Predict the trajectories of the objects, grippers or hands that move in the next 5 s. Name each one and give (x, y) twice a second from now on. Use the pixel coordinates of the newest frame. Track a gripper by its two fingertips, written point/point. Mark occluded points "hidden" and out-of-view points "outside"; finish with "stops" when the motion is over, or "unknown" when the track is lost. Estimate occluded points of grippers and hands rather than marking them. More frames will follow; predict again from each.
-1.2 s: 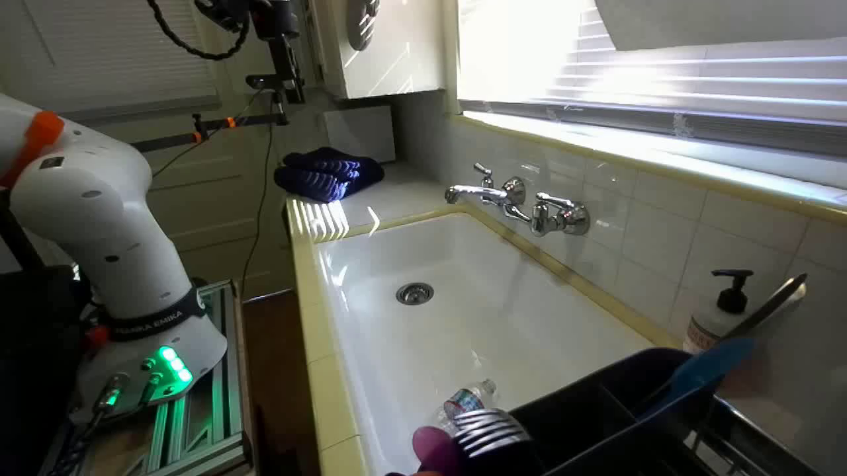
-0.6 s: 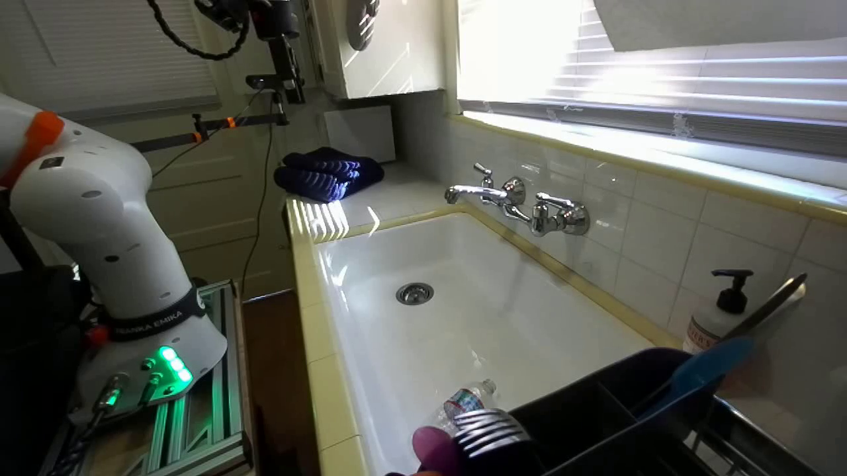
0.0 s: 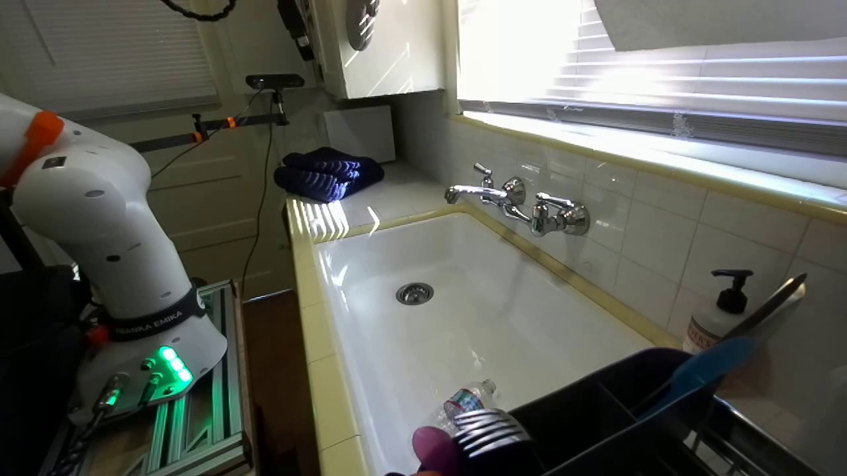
robot gripper: (306, 61)/(312, 58) (316, 31)/(323, 28) (325, 10)/(331, 8) (326, 9)/(332, 7) outside outside outside outside outside outside outside

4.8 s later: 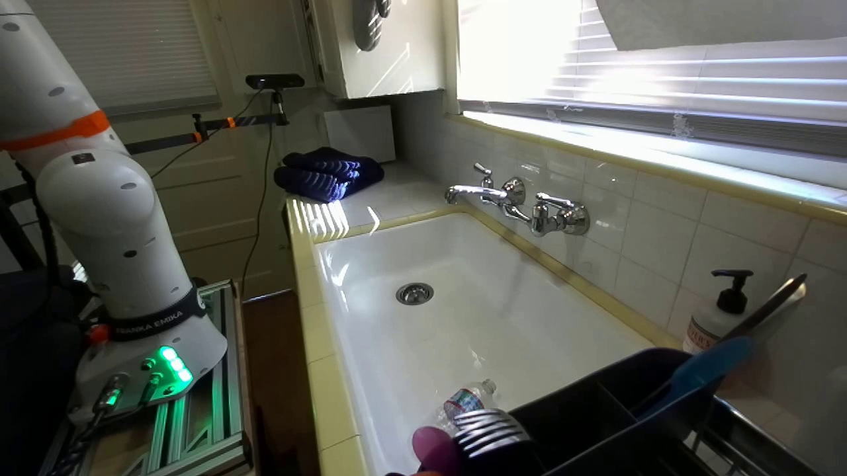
grey oven mitt: (369, 17) (368, 17) (364, 17) (358, 17) (350, 17) (351, 18) (352, 18) (367, 18) (379, 17) stops

